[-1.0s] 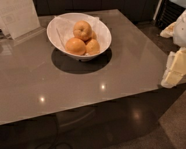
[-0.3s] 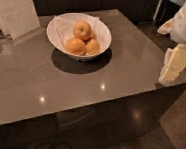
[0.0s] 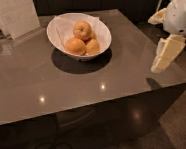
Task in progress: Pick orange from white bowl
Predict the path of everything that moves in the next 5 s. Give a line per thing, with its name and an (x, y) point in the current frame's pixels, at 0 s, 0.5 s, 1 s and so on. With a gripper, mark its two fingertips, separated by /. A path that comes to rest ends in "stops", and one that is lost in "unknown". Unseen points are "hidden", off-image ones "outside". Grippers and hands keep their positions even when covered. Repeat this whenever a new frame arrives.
robot gripper: (149, 21)/(155, 71) (136, 10)/(144, 58) (133, 7)/(142, 54) (119, 4)/(133, 45) (105, 6)/(121, 43) (94, 9)/(110, 43) (90, 9)/(106, 42) (85, 11)/(101, 43) (77, 15)/(92, 45) (75, 18)/(90, 45) (74, 23)/(85, 42)

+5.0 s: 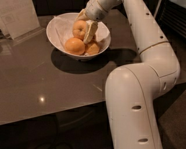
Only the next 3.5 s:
orange: (81, 30) (80, 29) (79, 29) (79, 28) (79, 26) (86, 25) (92, 23) (97, 22)
robot gripper: (74, 23)/(85, 42) (73, 23)/(81, 39) (72, 23)/(81, 39) (72, 22)/(80, 39) (72, 20)/(80, 38) (79, 17)/(86, 38) (85, 14)/(91, 38) (90, 12)/(94, 38)

